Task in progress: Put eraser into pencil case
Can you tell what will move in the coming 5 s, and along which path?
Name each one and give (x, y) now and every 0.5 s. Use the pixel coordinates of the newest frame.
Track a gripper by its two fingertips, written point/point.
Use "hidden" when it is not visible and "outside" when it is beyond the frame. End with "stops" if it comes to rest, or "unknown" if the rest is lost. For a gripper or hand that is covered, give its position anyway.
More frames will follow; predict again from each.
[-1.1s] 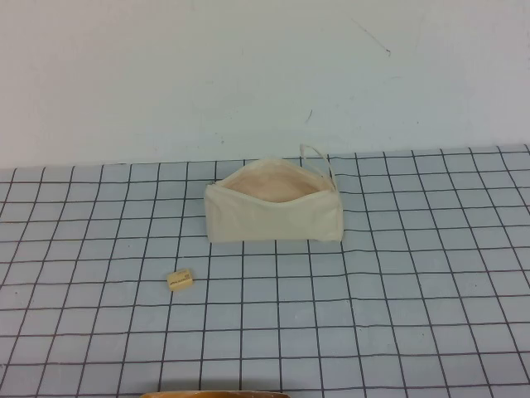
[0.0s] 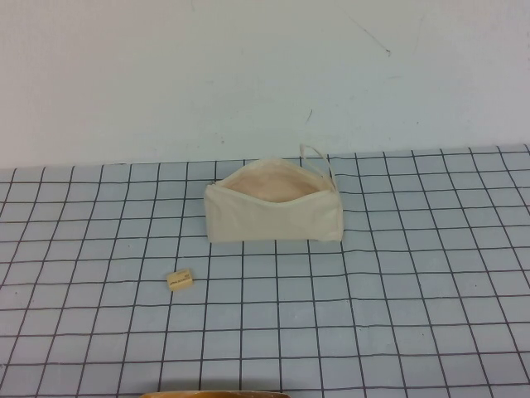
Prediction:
small yellow eraser: (180, 279) (180, 279) (180, 279) (180, 279) (180, 279) (180, 279) (180, 279) (180, 280) (180, 281) (179, 250) hidden
robot's left gripper: outside outside outside (61, 324)/(61, 324) (66, 260)/(66, 260) (159, 255)/(159, 255) (169, 260)/(203, 270) (168, 273)/(207, 275) (177, 281)/(200, 282) (191, 237)/(216, 241) (265, 143)/(289, 146)

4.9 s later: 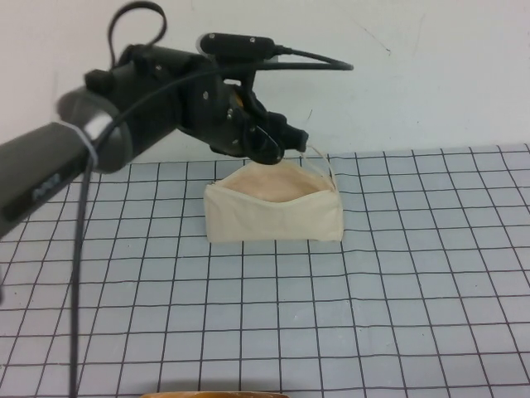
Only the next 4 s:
robot's left gripper: (261, 140)/(286, 143) (256, 162)/(293, 167) (200, 149)/(202, 150) (86, 270)/(87, 271) outside outside outside stops

